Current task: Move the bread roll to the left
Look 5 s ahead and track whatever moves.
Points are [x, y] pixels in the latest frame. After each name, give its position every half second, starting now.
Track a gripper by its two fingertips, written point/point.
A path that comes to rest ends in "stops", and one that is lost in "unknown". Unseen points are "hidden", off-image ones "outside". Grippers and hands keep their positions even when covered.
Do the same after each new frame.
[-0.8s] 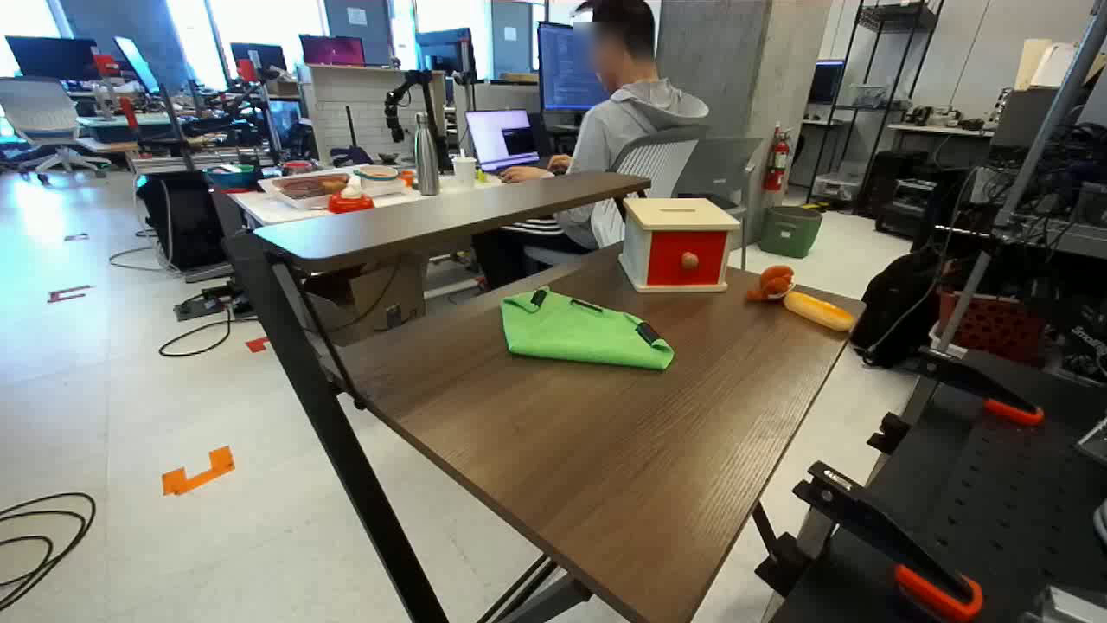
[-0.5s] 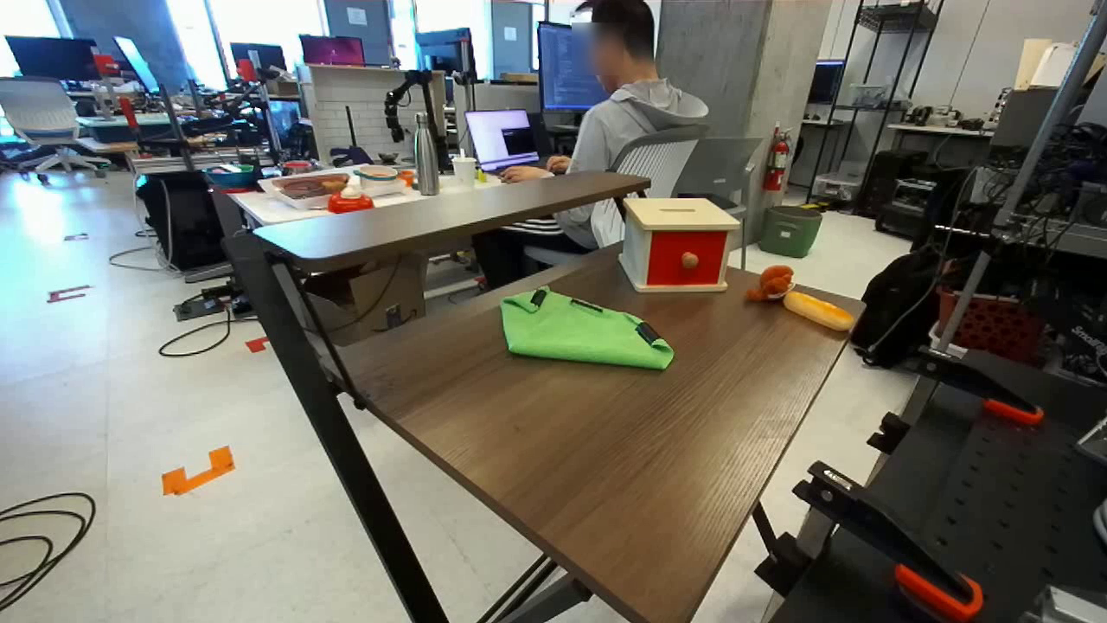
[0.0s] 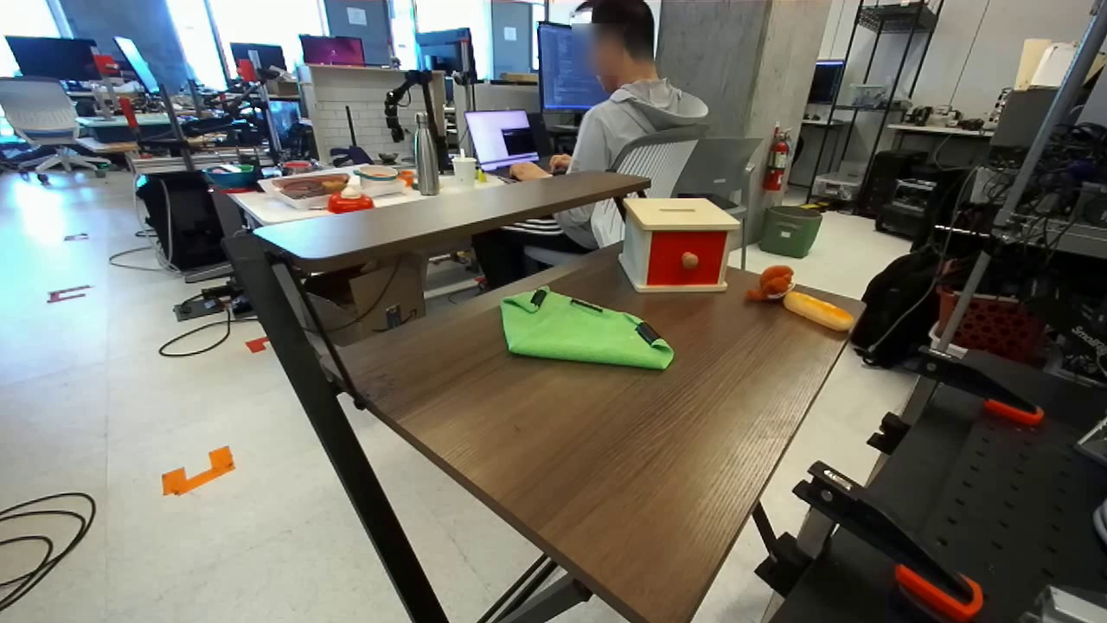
bread roll: [818, 311] [818, 311] [818, 311] [818, 311] [818, 311] [821, 309] [829, 302] [831, 300] [824, 306] [809, 345] [784, 376]
gripper: outside [966, 72]/[929, 88] [913, 209]/[875, 231] [874, 267]/[837, 288] [857, 291]/[822, 310] [843, 308]/[823, 321] [842, 309]/[830, 318] [854, 285]/[847, 297] [839, 281]/[841, 299] [811, 338]/[825, 364] [783, 365]/[800, 391]

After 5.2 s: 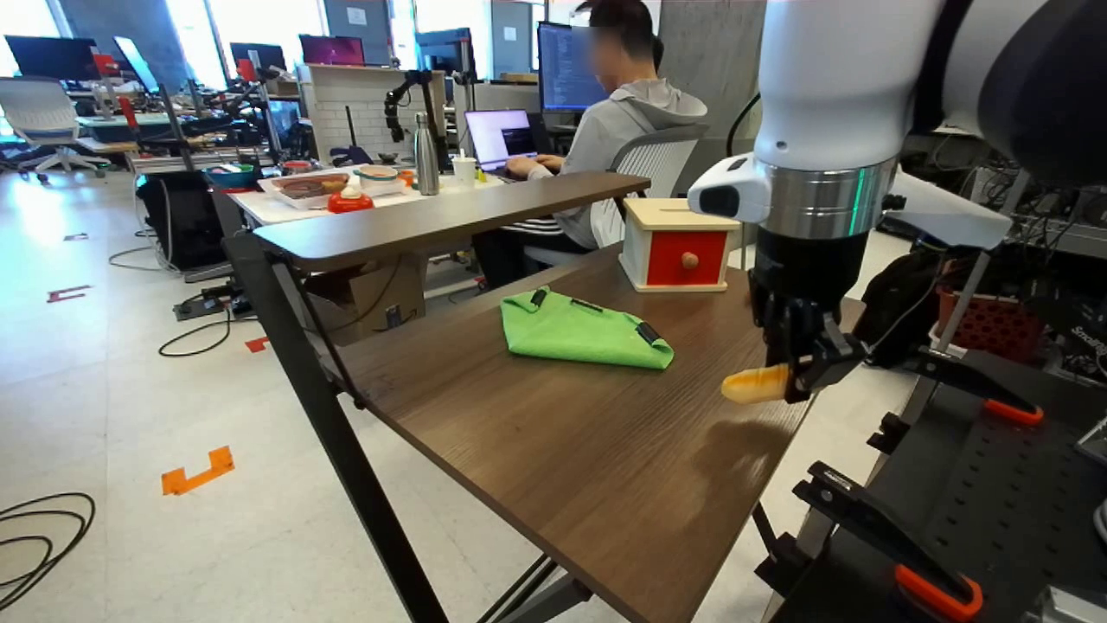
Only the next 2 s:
gripper: [775, 371]/[794, 396] [769, 372]/[789, 397] [757, 337]/[797, 388] [738, 322]/[776, 375] [716, 312]/[746, 365]

